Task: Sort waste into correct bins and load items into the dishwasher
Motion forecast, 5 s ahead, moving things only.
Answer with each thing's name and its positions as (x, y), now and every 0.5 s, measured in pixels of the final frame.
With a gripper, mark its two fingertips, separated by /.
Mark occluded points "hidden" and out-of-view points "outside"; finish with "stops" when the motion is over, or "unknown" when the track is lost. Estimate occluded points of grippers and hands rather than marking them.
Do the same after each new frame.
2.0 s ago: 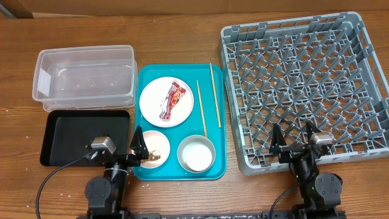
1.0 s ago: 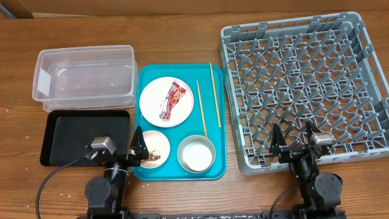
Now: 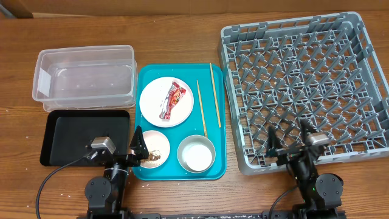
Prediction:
white cup: (198, 157) (198, 157) (198, 157) (198, 157) (196, 151) (185, 123) (179, 104) (179, 102) (179, 101) (178, 102) (190, 104)
robot's left gripper: (111, 130)/(139, 127) (123, 125)/(148, 129) (122, 117)/(151, 113) (171, 139)/(194, 140) (190, 148)/(192, 149) (178, 122)/(178, 122) (172, 110)/(173, 109) (171, 105)/(171, 105) (174, 105)/(174, 104) (175, 105)/(175, 105) (174, 112)/(178, 102)
robot's right gripper: (268, 128)/(298, 120) (255, 144)/(276, 124) (264, 108)/(293, 104) (250, 94)/(274, 96) (250, 94)/(271, 96) (248, 97)/(264, 97) (201, 107)/(217, 95) (187, 117)/(195, 102) (186, 114)/(198, 95) (180, 114)/(189, 94) (185, 115)/(190, 103)

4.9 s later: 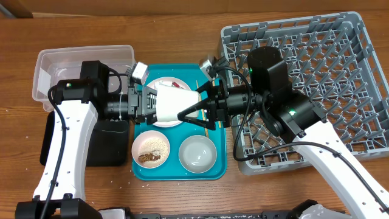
white cup: (177, 103) (240, 107) (263, 144) (258, 153) stops
pink bowl: (151, 149) (151, 149) (151, 149) (151, 149) (151, 149) (151, 149) (151, 149) (143, 143) (123, 134) (110, 125) (109, 120)
grey bowl: (197, 154) (197, 154) (197, 154) (197, 154) (201, 149) (205, 144) stops
brown food scrap: (149, 158) (149, 158) (149, 158) (149, 158) (149, 158) (149, 158) (149, 158) (142, 149) (118, 141) (102, 143) (100, 144)
white rice: (154, 151) (154, 151) (154, 151) (154, 151) (154, 151) (154, 151) (154, 151) (146, 146) (119, 142) (107, 142) (108, 142)
robot's left gripper: (176, 109)/(177, 101) (157, 124)/(175, 112) (157, 124)/(177, 114) (160, 127)/(183, 120) (178, 125)/(199, 129) (184, 143)/(191, 145) (161, 138)/(184, 140) (164, 148)/(164, 148) (117, 125)/(117, 125) (101, 111)/(101, 111) (96, 110)/(96, 110)
robot's right gripper: (181, 116)/(184, 103) (240, 115)/(258, 114) (258, 138)/(279, 142) (248, 141)/(282, 147) (242, 102)/(272, 109) stops

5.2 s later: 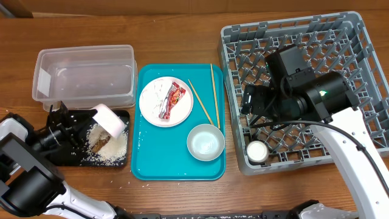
pink bowl: (109, 120) (134, 125) (143, 136) (152, 147) (158, 154) stops
red wrapper: (173, 100) (173, 100) (173, 100) (173, 100) (165, 97) (145, 90) (110, 82) (112, 78) hidden hidden (109, 79)
crumpled white napkin: (154, 97) (154, 97) hidden hidden hidden (154, 97) (154, 97) (154, 100) (138, 99) (112, 96) (100, 95)
robot's left gripper: (97, 110)/(97, 110) (137, 120)/(137, 120) (173, 151)/(173, 151) (148, 144)/(172, 139) (159, 99)/(178, 99) (161, 99)/(162, 99) (111, 83)/(130, 77) (150, 99)/(166, 101) (144, 72)/(144, 72) (96, 78)/(129, 69) (98, 116)/(142, 115)
robot's right gripper: (243, 104)/(273, 111) (242, 104)/(273, 110) (242, 104)/(273, 110) (229, 89)/(259, 93) (221, 97)/(253, 100) (221, 99)/(254, 102) (221, 99)/(253, 102) (222, 101)/(255, 104) stops

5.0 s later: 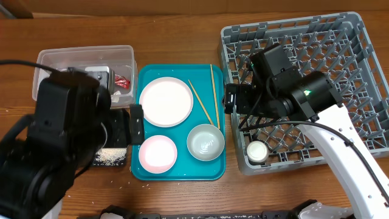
pink bowl: (158, 154) (158, 154) (158, 154) (158, 154) (158, 154) (158, 154) (158, 154) (158, 153) (169, 137) (245, 61) (267, 64)
robot's left gripper: (97, 115)/(142, 113) (92, 79)/(138, 80) (97, 111)/(136, 115) (118, 124)/(150, 128) (121, 128)/(151, 131) stops
robot's right gripper: (223, 103)/(255, 106) (223, 102)/(255, 106) (223, 103)/(255, 106) (223, 103)/(255, 106) (223, 103)/(255, 106) (212, 92)/(241, 100) (181, 124)/(204, 117) (171, 138)/(185, 136) (178, 147)/(178, 146) (266, 71)/(266, 71) (325, 73)/(325, 73)

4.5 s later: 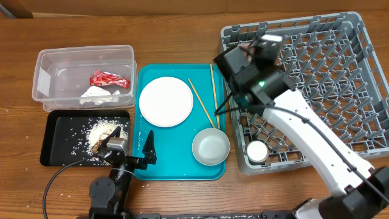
pink bowl: (250, 56) (268, 65) (286, 73) (286, 82) (276, 89) (276, 89) hidden (276, 89) stops
grey bowl: (211, 147) (211, 147) (211, 147) (211, 147) (209, 146) (204, 143) hidden hidden (329, 75) (327, 79) (322, 82)
robot's right gripper: (273, 68)/(274, 68) (325, 74)/(325, 74) (314, 83)/(314, 83) (271, 90)/(290, 90) (205, 136)/(220, 124) (217, 131)/(217, 131) (303, 71)/(304, 71) (344, 95)/(344, 95) (327, 91)/(327, 91) (341, 88)/(341, 88) (324, 94)/(326, 94)

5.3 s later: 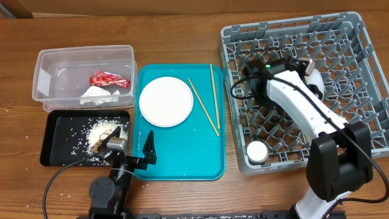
pale pink plate: (166, 102) (166, 102) (166, 105) (171, 107) (216, 51) (277, 23) (270, 28) (265, 35) (261, 43) (258, 47) (258, 47)
robot's right gripper: (307, 94)/(321, 97) (221, 92)/(239, 92) (183, 116)/(197, 116) (194, 123)/(194, 123) (267, 51)/(267, 51) (295, 45)/(295, 45) (284, 50)/(284, 50) (289, 45)/(290, 45) (263, 53)/(278, 52) (200, 100)/(213, 96) (201, 113)/(207, 110)

